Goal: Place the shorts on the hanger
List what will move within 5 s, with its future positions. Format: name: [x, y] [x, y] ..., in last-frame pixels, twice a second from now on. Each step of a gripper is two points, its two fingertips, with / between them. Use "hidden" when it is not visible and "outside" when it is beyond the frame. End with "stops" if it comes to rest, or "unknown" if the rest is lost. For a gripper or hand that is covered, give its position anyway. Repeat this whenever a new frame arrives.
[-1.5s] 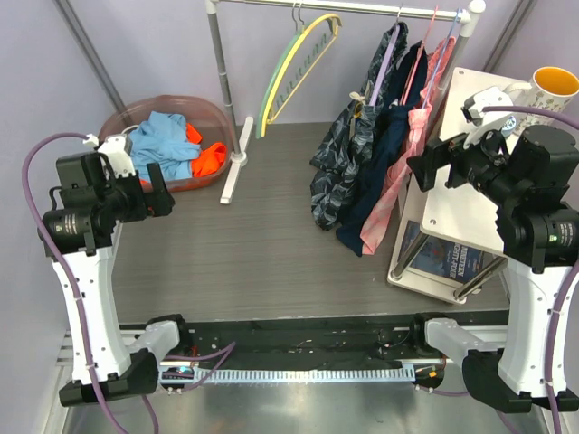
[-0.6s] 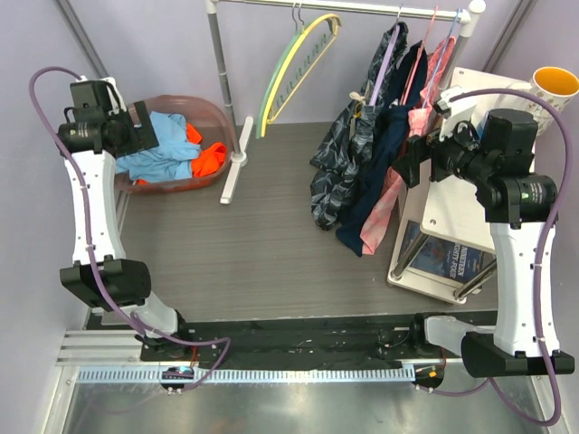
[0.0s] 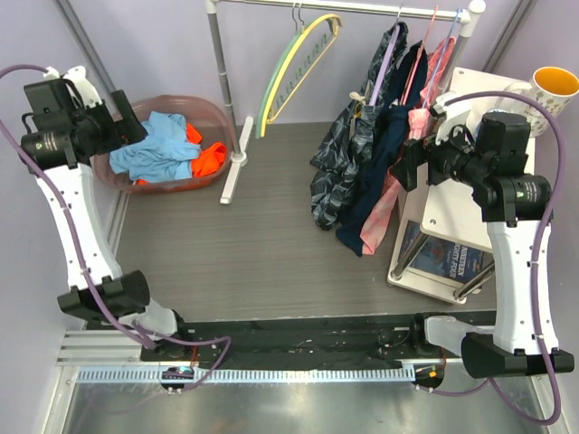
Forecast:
light blue shorts: [158, 149] [160, 149] [162, 148] [163, 141] [201, 148] [233, 224] [253, 246] [264, 258] [264, 257] [264, 255] [263, 250]
robot's left gripper: [111, 142]/[146, 130] [132, 155]/[157, 143] [159, 147]/[163, 146] [152, 109]/[152, 109] [181, 90]/[181, 90] [236, 203]/[236, 203] [221, 197]/[236, 196] [207, 256]/[216, 267] [206, 265]/[217, 282] [233, 260]/[239, 283] [239, 257]/[239, 257]
robot's right gripper: [392, 169]/[424, 153] [388, 170]/[418, 155] [384, 178]/[413, 160] [380, 185]/[407, 165] [364, 198]/[385, 172] [350, 224]/[363, 193] [331, 242]/[339, 212] [317, 298]/[314, 277] [311, 307]/[303, 282] [305, 291]/[304, 290] [308, 290]/[308, 289]

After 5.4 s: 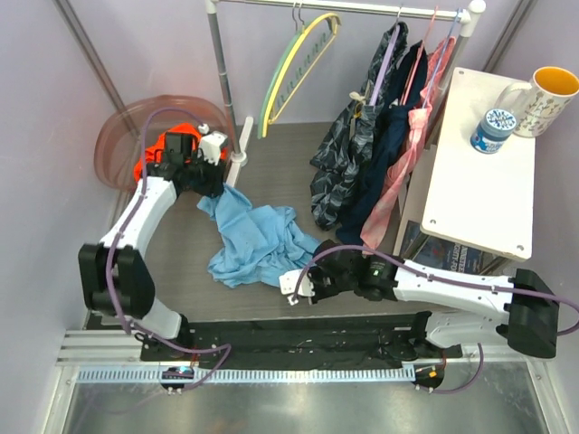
light blue shorts: [259, 241] [253, 238] [256, 235] [259, 232] [261, 217] [265, 234] [262, 246] [261, 255] [263, 265] stops
robot's left gripper: [213, 185]/[222, 190] [197, 244]/[208, 263] [226, 273]/[230, 301] [240, 271]/[244, 288] [217, 221]/[218, 222] [192, 216]/[192, 217] [197, 204]/[198, 204] [205, 261]/[206, 262] [200, 262]/[208, 267] [180, 211]/[208, 228] [156, 165]/[193, 177]
robot's right gripper: [307, 284]/[307, 283] [289, 228]/[289, 227] [283, 217]/[283, 216] [283, 214]/[284, 213] [295, 188]/[296, 187] [320, 165]/[320, 163] [301, 166]/[302, 165] [305, 227]/[305, 227] [301, 247]/[310, 235] [300, 202]/[315, 174] [291, 83]/[317, 78]

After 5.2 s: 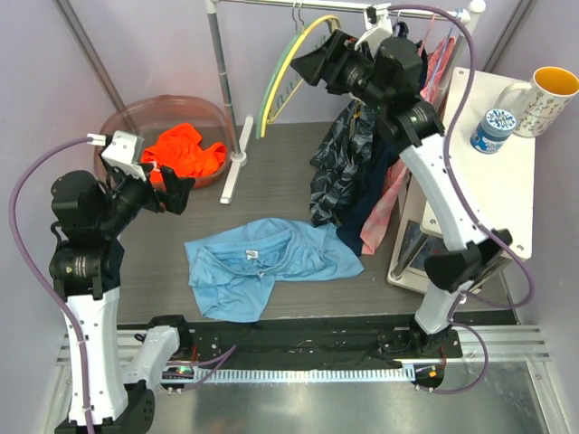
yellow hanger: [299, 69] [299, 69] [299, 69] [299, 69] [300, 67] [302, 62] [301, 62] [306, 71] [304, 92] [318, 152] [324, 219]
green hanger: [291, 71] [291, 71] [291, 71] [291, 71] [290, 69] [285, 64] [279, 66] [284, 65] [283, 72] [289, 76] [287, 76]
patterned mug with yellow inside: [543, 101] [547, 99] [555, 101] stops
small blue jar: [493, 131] [498, 127] [507, 127] stops
robot's left gripper: [155, 165]/[193, 176] [156, 163]/[193, 173] [158, 164]/[195, 173] [159, 164]/[195, 173] [160, 165]/[196, 173] [161, 164]/[196, 173] [162, 164]/[197, 173] [164, 165]/[199, 174] [166, 170]/[200, 180] [179, 199]/[212, 219] [194, 230]/[221, 260]
robot's right gripper: [291, 63]/[311, 68] [293, 40]/[304, 48] [288, 46]/[298, 54] [283, 51]/[292, 59] [286, 57]/[288, 59] [287, 61]/[288, 61] [282, 59]/[283, 60] [287, 73]/[287, 74] [281, 100]/[281, 100] [305, 181]/[305, 180] [329, 261]/[330, 260]

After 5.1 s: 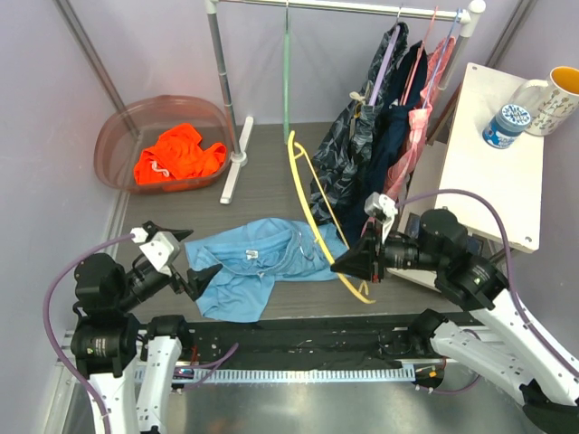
yellow hanger: [325, 226] [293, 262] [276, 280] [267, 288] [261, 273] [265, 254] [289, 236] [306, 239] [300, 242] [295, 245] [302, 240]
green hanger: [287, 76] [284, 70] [286, 65] [286, 62] [284, 65] [284, 68] [289, 73] [292, 73] [295, 68] stops
robot's left gripper: [195, 231]/[222, 261] [199, 224]/[221, 259] [218, 235]/[223, 273] [234, 279]/[234, 281] [230, 262]/[230, 263] [226, 249]/[227, 250] [208, 230]/[229, 258] [225, 233]/[242, 257] [248, 251]/[249, 253] [240, 257]/[241, 260] [238, 247]/[245, 266]
robot's right gripper: [331, 265]/[331, 264] [310, 291]/[310, 290] [294, 305]/[294, 305] [281, 308]/[281, 308] [266, 262]/[271, 230] [250, 248]/[255, 232] [275, 219]/[276, 217] [302, 220]/[302, 217] [294, 227]/[295, 221] [283, 231]/[284, 212] [284, 239]/[284, 237]

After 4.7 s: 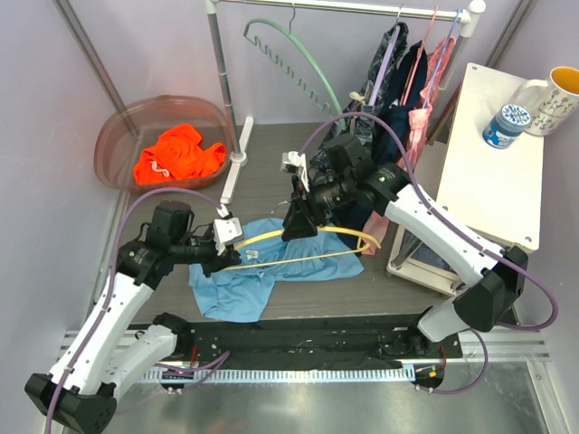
yellow hanger: [294, 246] [309, 236] [311, 233] [304, 236] [296, 237] [284, 237] [272, 237] [270, 236] [261, 241] [258, 252] [255, 262]
robot's left gripper: [241, 257]/[242, 260] [224, 237]/[239, 255] [203, 243]/[219, 250] [210, 252]/[210, 253] [218, 248]/[218, 248] [223, 241]/[223, 241] [199, 227]/[215, 241] [194, 241]/[202, 265] [204, 258]/[205, 261] [197, 261]/[197, 265] [200, 261]/[200, 266]
robot's right gripper: [282, 239]/[282, 227] [292, 233]/[292, 231] [295, 231]/[295, 229] [286, 235]/[286, 232] [277, 231]/[277, 229] [263, 234]/[263, 231] [249, 230]/[249, 228] [248, 233]/[248, 230] [240, 241]/[240, 236] [250, 198]/[259, 177] [255, 238]/[268, 223]

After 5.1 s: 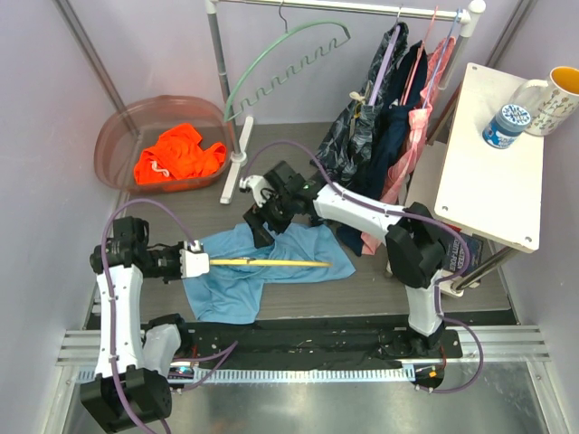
light blue shorts: [257, 267] [256, 266] [255, 265] [249, 265] [248, 266] [247, 266] [247, 265] [248, 263] [246, 263] [242, 264] [240, 264]
yellow hanger: [255, 262] [253, 255] [243, 237] [227, 228] [225, 235] [227, 239] [228, 237] [228, 237] [225, 235] [218, 235] [215, 231]
robot's left gripper: [200, 261]/[200, 266] [201, 261]/[202, 266] [187, 248]/[188, 252] [160, 242]/[162, 246] [160, 257]/[162, 261] [168, 263]/[169, 267] [168, 263]/[169, 267] [164, 265]/[165, 269] [165, 257]/[165, 262] [166, 245]/[167, 249] [168, 236]/[169, 240]
robot's right gripper: [257, 245]/[270, 229] [271, 257]/[280, 244] [292, 232]/[292, 232] [299, 228]/[299, 228] [300, 224]/[300, 224] [303, 227]/[303, 227] [305, 219]/[305, 219] [303, 213]/[303, 213] [288, 215]/[288, 215] [278, 213]/[289, 190] [268, 231]/[272, 202]

